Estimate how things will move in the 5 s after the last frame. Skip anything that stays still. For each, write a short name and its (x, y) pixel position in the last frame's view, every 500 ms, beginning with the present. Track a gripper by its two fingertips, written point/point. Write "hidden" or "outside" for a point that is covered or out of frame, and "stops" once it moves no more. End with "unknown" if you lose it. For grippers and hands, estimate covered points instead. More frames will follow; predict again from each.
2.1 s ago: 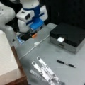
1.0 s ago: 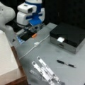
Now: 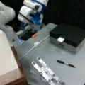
gripper: (23, 30)/(30, 32) (20, 30)/(25, 33) (15, 32)/(19, 36) (7, 36)/(12, 40) (1, 38)/(7, 41) (2, 38)/(7, 40) (4, 40)/(10, 40) (5, 40)/(11, 40) (3, 40)/(9, 40) (3, 40)/(9, 40) (3, 40)/(9, 40)

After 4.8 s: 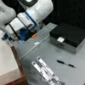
white spiral notebook: (5, 56) (5, 56) (5, 56) (6, 54) (7, 52) (10, 46) (20, 41) (32, 39) (34, 46) (37, 53) (38, 59)
gripper: (3, 40)/(9, 40) (1, 40)/(7, 40) (1, 41)/(6, 41) (3, 41)/(5, 41) (7, 39)/(8, 39) (13, 32)/(13, 33) (25, 27)/(24, 27) (35, 26)/(34, 26) (38, 30)/(38, 31) (39, 40)/(38, 40) (40, 46)/(39, 46)

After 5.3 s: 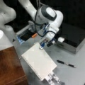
white spiral notebook: (39, 61) (40, 63) (43, 67) (47, 72) (48, 73) stops
gripper: (41, 49)/(40, 49) (41, 51)/(41, 51) (41, 50)/(40, 51) (42, 50)/(39, 52) (42, 48)/(38, 51) (40, 44)/(40, 47) (36, 39)/(38, 42) (31, 35)/(36, 35) (28, 37)/(35, 32) (25, 37)/(33, 32) (26, 33)/(32, 28)

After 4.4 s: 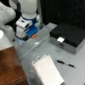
gripper: (26, 38)/(33, 32) (26, 34)/(32, 28) (26, 34)/(32, 28) (27, 34)/(33, 28) (28, 34)/(31, 30) (30, 35)/(30, 34) (32, 38)/(32, 38) (33, 39)/(33, 39) (34, 42)/(34, 42) (34, 43)/(34, 43) (35, 44)/(35, 44)

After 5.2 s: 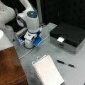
gripper: (35, 44)/(35, 44) (35, 44)/(36, 44) (35, 45)/(35, 45) (35, 45)/(35, 45) (34, 43)/(34, 43) (34, 41)/(34, 41) (34, 38)/(34, 38) (33, 36)/(36, 35) (32, 35)/(39, 30) (34, 34)/(41, 28) (41, 35)/(48, 27)

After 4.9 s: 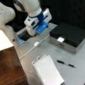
gripper: (39, 35)/(47, 28) (45, 34)/(52, 26) (50, 36)/(55, 27) (55, 40)/(60, 30) (58, 45)/(62, 35) (58, 44)/(63, 35) (58, 44)/(62, 34) (58, 45)/(61, 35) (59, 44)/(62, 35) (59, 44)/(62, 35) (59, 43)/(61, 37)

